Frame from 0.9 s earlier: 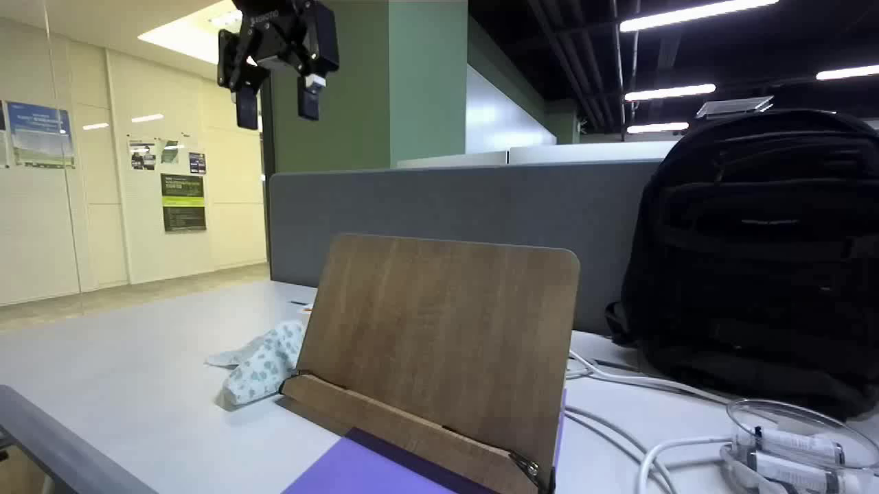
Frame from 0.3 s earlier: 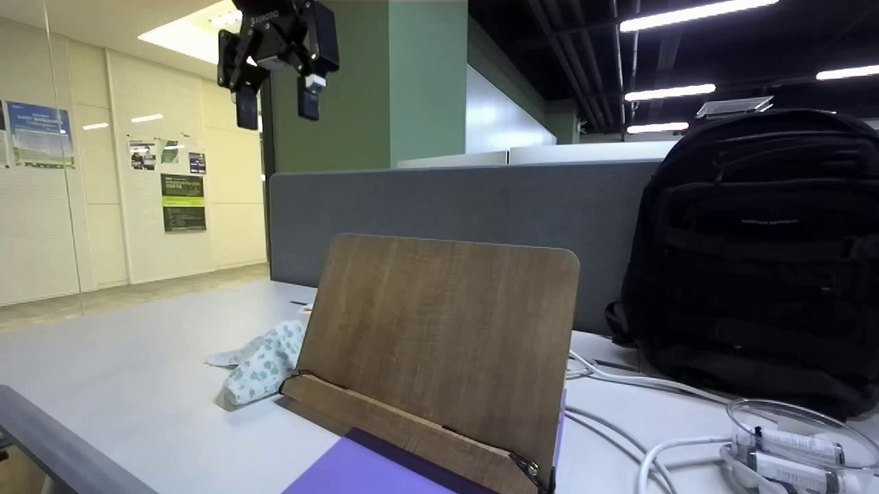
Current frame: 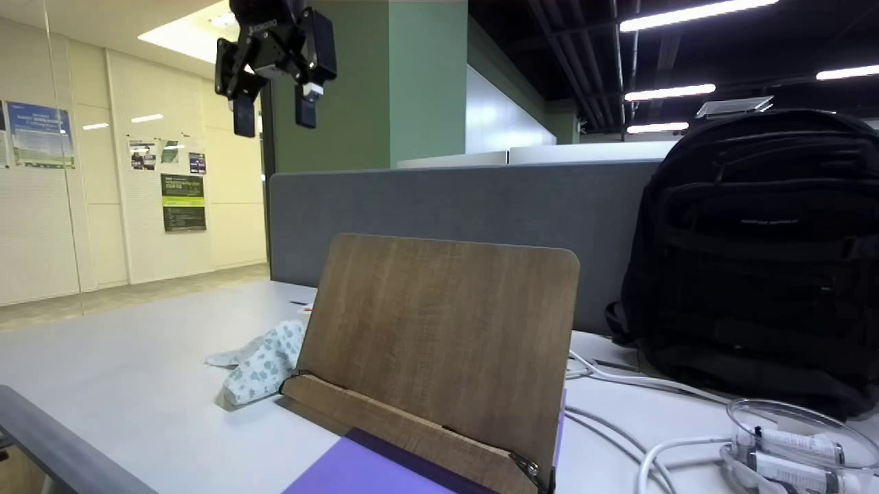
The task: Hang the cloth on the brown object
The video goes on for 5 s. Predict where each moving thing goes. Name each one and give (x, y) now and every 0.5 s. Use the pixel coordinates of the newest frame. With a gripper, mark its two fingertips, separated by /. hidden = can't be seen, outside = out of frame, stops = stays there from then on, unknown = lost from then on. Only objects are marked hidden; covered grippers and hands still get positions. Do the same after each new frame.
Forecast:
white cloth with green floral pattern: (264, 362) (264, 362) (264, 362) (264, 362) (264, 362) (264, 362) (264, 362) (264, 361) (271, 345) (313, 290) (360, 235)
gripper: (305, 126)/(248, 135) (282, 202)/(224, 206) (263, 269)/(209, 273) (260, 321)/(208, 321) (262, 348)/(210, 349) (254, 364)/(204, 364) (258, 378)/(225, 379) (252, 376)/(245, 376) (266, 331)/(264, 331) (315, 231)/(314, 231) (355, 156)/(354, 157)

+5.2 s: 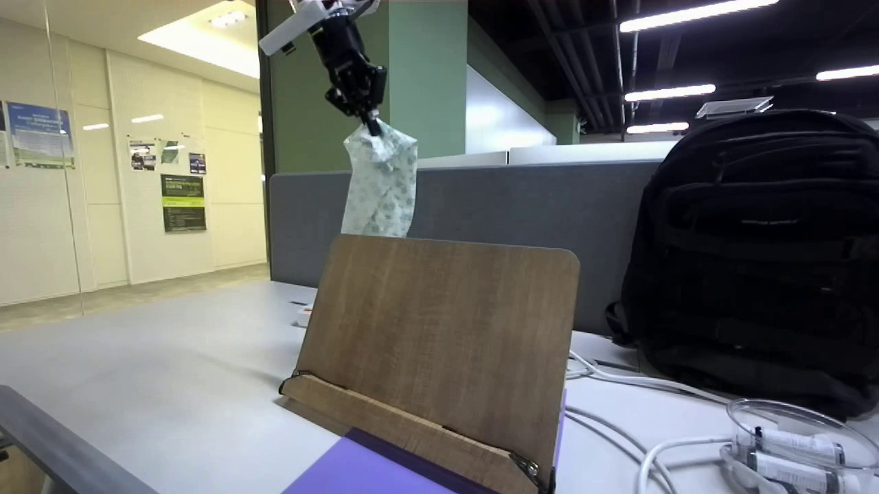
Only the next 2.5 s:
white cloth with green floral pattern: (375, 217) (411, 182) (416, 193) (423, 216) (418, 263) (412, 310)
gripper: (375, 135)/(374, 136) (403, 92)/(402, 92) (395, 118)/(394, 119) (392, 147)/(391, 147) (370, 189)/(369, 190) (356, 209)/(339, 223)

